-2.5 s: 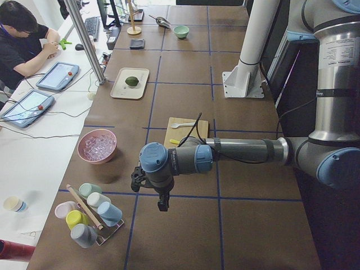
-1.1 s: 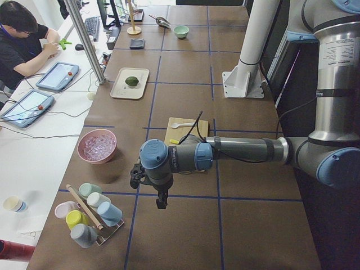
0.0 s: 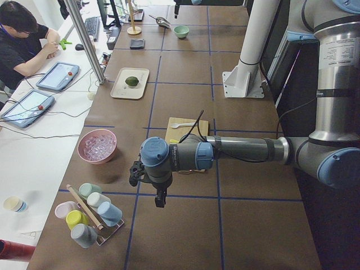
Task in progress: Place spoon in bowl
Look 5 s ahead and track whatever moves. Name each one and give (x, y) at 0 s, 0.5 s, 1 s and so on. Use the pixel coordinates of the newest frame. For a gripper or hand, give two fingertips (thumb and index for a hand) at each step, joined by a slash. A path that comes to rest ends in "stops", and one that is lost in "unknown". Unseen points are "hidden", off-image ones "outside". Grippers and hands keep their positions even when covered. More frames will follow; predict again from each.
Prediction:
green bowl: (181, 32) (181, 32) (181, 32) (181, 32) (180, 30) (180, 37) (181, 54) (183, 65) (185, 74) (184, 77) (183, 79)
hand on the left: (56, 44)/(59, 47) (56, 44)/(59, 47) (56, 44)/(59, 47) (56, 44)/(59, 47) (56, 44)/(59, 47) (56, 44)/(59, 47) (56, 44)/(59, 47) (53, 46)/(52, 49) (51, 48)/(47, 51) (52, 49)/(49, 52) (47, 47)/(46, 49)
hand on the right: (53, 43)/(57, 46) (53, 43)/(57, 46) (53, 43)/(57, 46) (53, 43)/(57, 46) (53, 43)/(57, 46) (53, 43)/(57, 46) (53, 43)/(57, 46) (49, 48)/(50, 51) (45, 52)/(44, 55) outside outside
robot's left gripper: (163, 203)/(167, 182) (163, 203)/(167, 182) (163, 203)/(167, 182) (162, 202)/(166, 181) (162, 199)/(166, 178) (167, 198)/(171, 177) (169, 198)/(173, 177) stops
robot's right gripper: (176, 18)/(178, 14) (181, 26)/(182, 22) (183, 30)/(184, 25) (183, 30)/(184, 28) (183, 27)/(183, 27) (179, 28)/(179, 27) (183, 49)/(183, 49) (189, 66)/(189, 66) (187, 72)/(188, 72) stops

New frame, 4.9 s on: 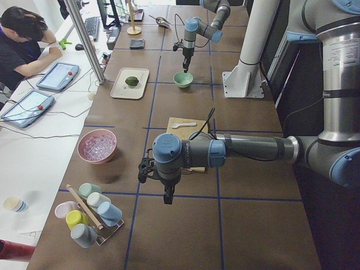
hand on the left: (52, 49)/(50, 52) (35, 40)/(34, 40) (17, 32)/(19, 28) (17, 26)/(19, 21) (18, 24)/(21, 19) (14, 26)/(17, 20) (12, 27)/(14, 22) (11, 28)/(13, 23) stops
robot's left gripper: (170, 200)/(173, 178) (170, 199)/(173, 178) (165, 190)/(170, 169) (169, 143)/(172, 126) (176, 119)/(177, 106) (179, 118)/(179, 106) (179, 127)/(179, 116) (181, 129)/(180, 118) (182, 130)/(181, 120) stops
robot's right gripper: (186, 73)/(187, 72) (185, 73)/(187, 69) (182, 69)/(186, 64) (177, 56)/(180, 50) (169, 36)/(171, 31) (167, 21)/(167, 16) (168, 18)/(168, 13) stops

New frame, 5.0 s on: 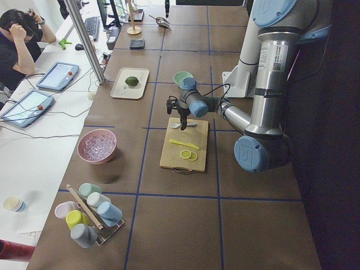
white spoon: (183, 125) (183, 125) (184, 118) (186, 99) (187, 79) (187, 70) (187, 71) (187, 73) (187, 76) stops
robot's left gripper: (183, 130)/(182, 122) (183, 128)/(183, 125) (186, 123)/(186, 121) (188, 100)/(188, 99) (189, 76)/(189, 74) (187, 73)/(187, 72) (187, 74)/(187, 72) (190, 75)/(188, 70) (189, 75)/(186, 66) (179, 87)/(178, 77) (161, 113)/(163, 100)
robot's right gripper: (168, 18)/(168, 13) (168, 18)/(168, 12) (168, 17)/(168, 11) (169, 15)/(169, 10) (171, 13)/(171, 9) (171, 13)/(171, 9) (171, 13)/(171, 8) (171, 13)/(171, 8) (171, 12)/(171, 8) (173, 9)/(173, 4) (178, 4)/(177, 0)

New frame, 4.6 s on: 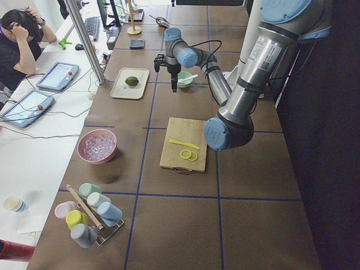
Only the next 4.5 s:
hand on the left: (12, 28)/(13, 23) (8, 29)/(11, 23) (5, 30)/(8, 23) (5, 31)/(5, 24) (4, 31)/(3, 25) (9, 30)/(10, 24) (12, 29)/(15, 24) (14, 30)/(18, 24) stops
hand on the right: (29, 15)/(25, 10) (29, 14)/(25, 7) (29, 13)/(26, 5) (30, 12)/(27, 4) (31, 12)/(28, 4) (31, 19)/(27, 14) (31, 24)/(27, 20) (32, 25)/(28, 19) (34, 22)/(29, 16) (35, 20)/(30, 13)
robot's left gripper: (176, 91)/(176, 81) (158, 119)/(160, 106) (143, 157)/(148, 140) (150, 191)/(154, 170) (163, 205)/(167, 184) stops

